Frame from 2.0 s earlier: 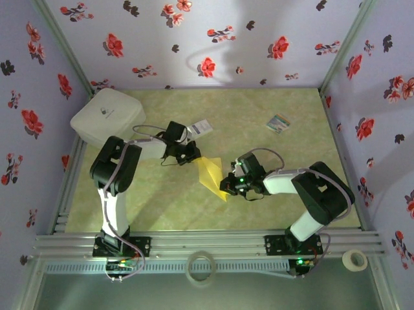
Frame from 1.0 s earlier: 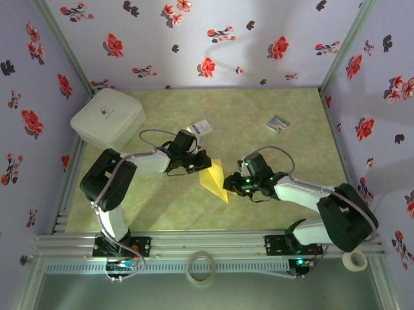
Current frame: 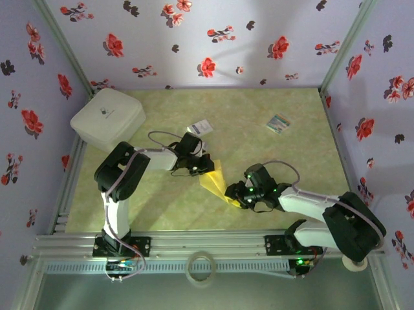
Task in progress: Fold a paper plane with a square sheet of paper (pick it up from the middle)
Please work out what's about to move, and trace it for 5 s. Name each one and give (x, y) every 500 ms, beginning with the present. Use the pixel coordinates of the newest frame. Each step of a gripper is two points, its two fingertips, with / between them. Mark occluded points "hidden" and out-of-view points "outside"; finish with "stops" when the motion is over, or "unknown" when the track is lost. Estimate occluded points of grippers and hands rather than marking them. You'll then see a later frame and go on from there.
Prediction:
yellow folded paper: (213, 179) (213, 179) (213, 179) (214, 178) (217, 176) (219, 174) (228, 161) (235, 153) (225, 167) (220, 175) (221, 175)
robot's left gripper: (215, 170)/(215, 170) (215, 170)/(215, 170) (215, 170)/(215, 170) (215, 170)/(215, 170) (215, 170)/(215, 170) (213, 160)/(216, 159) (194, 149)/(199, 148) (169, 151)/(177, 148) (163, 151)/(171, 148) (167, 154)/(174, 151) (179, 159)/(182, 157)
robot's right gripper: (225, 196)/(231, 201) (224, 197)/(230, 202) (222, 194)/(227, 199) (221, 189)/(226, 194) (222, 189)/(225, 191) (226, 188)/(226, 188) (242, 166)/(242, 166) (243, 169)/(243, 169) (228, 185)/(229, 184) (224, 183)/(233, 181) (225, 184)/(226, 184)

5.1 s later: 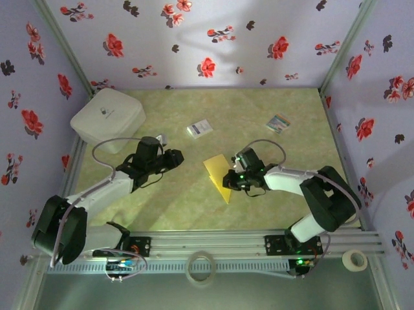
robot's left gripper: (179, 158)/(183, 156) (183, 158)/(186, 156) (211, 159)/(212, 158) (221, 162)/(222, 162) (220, 169)/(220, 169) (220, 171)/(220, 171) stops
robot's right gripper: (224, 184)/(225, 184) (222, 185)/(223, 185) (222, 185)/(223, 185) (222, 184)/(223, 185) (222, 182)/(224, 185) (234, 175)/(239, 181) (232, 178)/(237, 184) (232, 178)/(237, 183) (231, 176)/(236, 182) (229, 170)/(234, 176) (228, 171)/(232, 174)

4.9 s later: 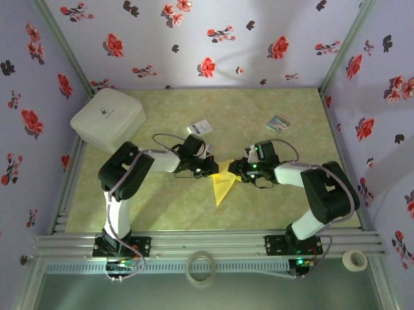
robot's left gripper: (219, 173)/(219, 173) (219, 173)/(219, 173) (219, 173)/(219, 173) (218, 170)/(220, 169) (213, 168)/(216, 168) (218, 181)/(225, 185) (217, 183)/(224, 188) (216, 183)/(221, 188) (216, 183)/(220, 186) stops
robot's right gripper: (227, 171)/(231, 174) (231, 173)/(233, 175) (230, 172)/(232, 174) (231, 171)/(231, 171) (234, 172)/(234, 173) (233, 170)/(233, 171) (232, 167)/(233, 167) (232, 168)/(232, 168) (232, 168)/(233, 168) (233, 167)/(234, 170) (246, 161)/(251, 168)

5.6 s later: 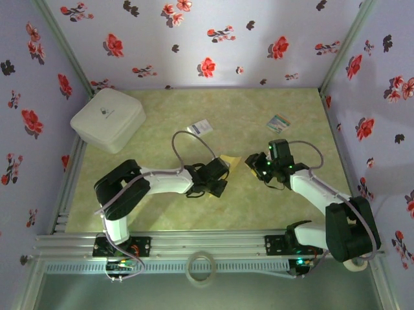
robot's right gripper: (247, 163)/(252, 169) (247, 162)/(251, 167) (238, 167)/(241, 170) (234, 170)/(236, 172) (230, 171)/(231, 172) (228, 170)/(229, 170) (230, 169)/(231, 170) (228, 169)/(229, 169) stops

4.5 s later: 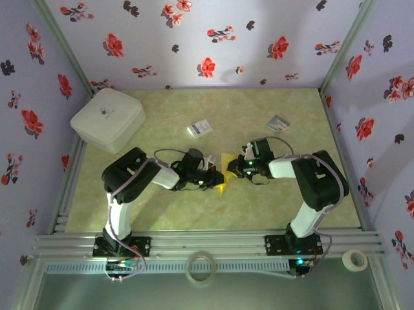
robot's left gripper: (226, 182)/(226, 182) (226, 182)/(226, 182) (225, 184)/(226, 184) (225, 185)/(225, 185) (223, 189)/(225, 188) (223, 189)/(223, 189) (222, 193)/(223, 192) (222, 193)/(222, 193) (222, 193)/(222, 193) (221, 194)/(221, 194) (219, 190)/(220, 190)

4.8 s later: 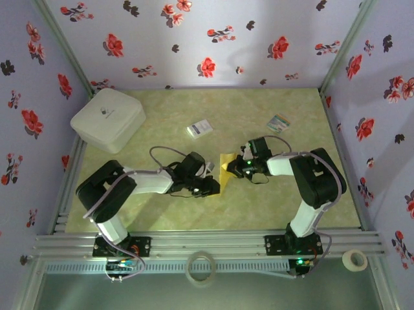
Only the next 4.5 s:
robot's left gripper: (219, 193)/(221, 193) (231, 179)/(231, 179) (232, 182)/(232, 182) (228, 184)/(228, 184) (221, 189)/(221, 189) (220, 183)/(220, 183) (226, 175)/(226, 175) (224, 179)/(224, 179) (222, 183)/(222, 183) (221, 183)/(221, 183)

